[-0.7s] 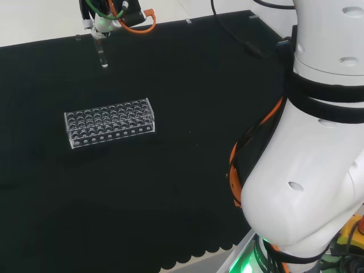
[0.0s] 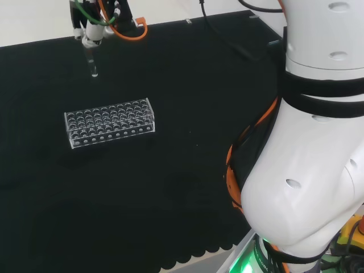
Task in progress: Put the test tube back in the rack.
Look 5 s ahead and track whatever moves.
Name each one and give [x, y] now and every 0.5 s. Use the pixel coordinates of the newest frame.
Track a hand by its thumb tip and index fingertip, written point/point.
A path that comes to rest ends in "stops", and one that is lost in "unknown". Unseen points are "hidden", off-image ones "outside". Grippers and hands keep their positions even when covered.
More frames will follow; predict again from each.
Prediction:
clear test tube: [91, 60] [86, 70] [80, 80] [75, 89] [76, 94] [76, 95] [76, 95] [75, 97] [75, 100] [76, 103] [77, 105]
five-fingered robot hand: [88, 46]/[87, 42] [83, 56]/[82, 51] [77, 65]/[76, 60] [72, 75]/[71, 69] [72, 79]/[72, 74] [73, 80]/[72, 75] [73, 80]/[72, 75] [72, 82]/[72, 77] [72, 84]/[72, 79] [73, 88]/[72, 82] [74, 90]/[73, 85]

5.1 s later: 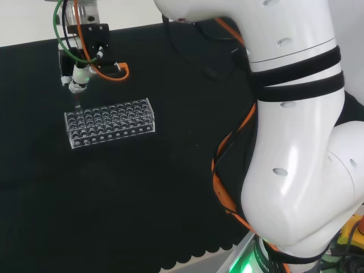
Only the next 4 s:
clear test tube: [77, 106] [79, 108] [79, 109] [78, 111] [78, 114] [77, 118] stops
five-fingered robot hand: [75, 92]/[74, 86] [77, 93]/[76, 88] [78, 93]/[77, 88] [76, 97]/[75, 92] [75, 101]/[74, 96] [72, 105]/[71, 99] [71, 103]/[69, 95] [70, 102]/[67, 91] [69, 101]/[65, 88]

